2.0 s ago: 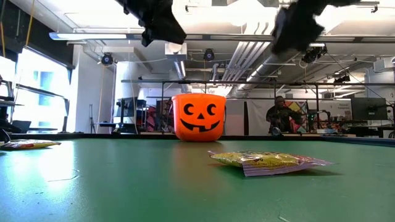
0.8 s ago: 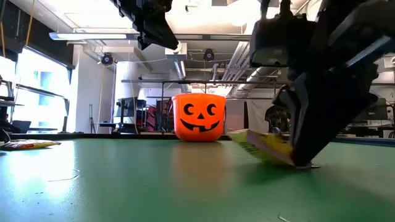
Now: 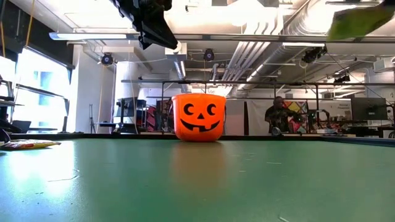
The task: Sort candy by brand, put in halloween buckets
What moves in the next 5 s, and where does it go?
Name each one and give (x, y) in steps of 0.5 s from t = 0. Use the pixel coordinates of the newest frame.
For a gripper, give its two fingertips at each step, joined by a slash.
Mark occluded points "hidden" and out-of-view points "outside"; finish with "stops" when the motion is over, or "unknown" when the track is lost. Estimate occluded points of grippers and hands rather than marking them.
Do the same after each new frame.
robot's left gripper: (175, 48)/(176, 45) (166, 59)/(166, 57) (165, 60)/(166, 58) (158, 62)/(159, 60) (125, 68)/(125, 65) (85, 80)/(85, 76) (52, 120)/(49, 117) (36, 139)/(34, 140) (26, 140)/(26, 140) (46, 118)/(46, 118) (12, 132)/(8, 131)

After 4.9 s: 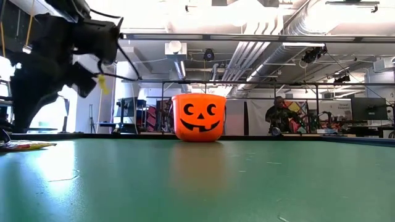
yellow and red candy packet: (25, 146) (27, 146) (40, 141) (62, 125) (122, 68) (181, 11) (195, 5) (204, 3) (208, 3) hidden hidden
robot's left gripper: (21, 128)/(18, 127) (15, 147)/(12, 146) (20, 149)/(19, 149) (60, 131)/(60, 131) (126, 82)/(126, 82) (178, 21)/(178, 21) outside (197, 5)/(197, 5) (201, 5)/(201, 5) (202, 1)/outside (202, 2)/outside
robot's right gripper: outside outside outside outside outside outside outside outside outside/(209, 2) outside outside

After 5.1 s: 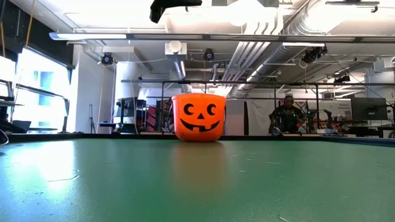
robot's left gripper: (202, 3)/outside (201, 8)/outside (201, 8)/outside (201, 7)/outside outside outside outside (188, 10)/(188, 10) (163, 21)/(163, 21) (136, 37)/(136, 37) (122, 39)/(122, 39)
robot's right gripper: outside outside outside outside outside outside (233, 22)/(233, 22) (230, 35)/(230, 35) (255, 48)/(255, 48) (281, 53)/(281, 53) (292, 48)/(292, 48)

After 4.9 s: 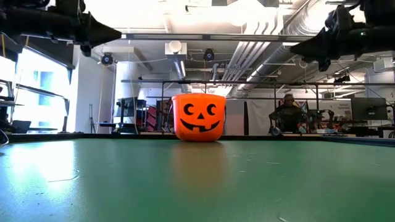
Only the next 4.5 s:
robot's left gripper: (123, 36)/(123, 36) (116, 42)/(116, 42) (104, 56)/(104, 56) (109, 74)/(109, 74) (110, 82)/(110, 82) stops
robot's right gripper: (290, 50)/(290, 50) (292, 63)/(292, 63) (301, 69)/(301, 69) (300, 75)/(300, 75) (298, 84)/(298, 84) stops

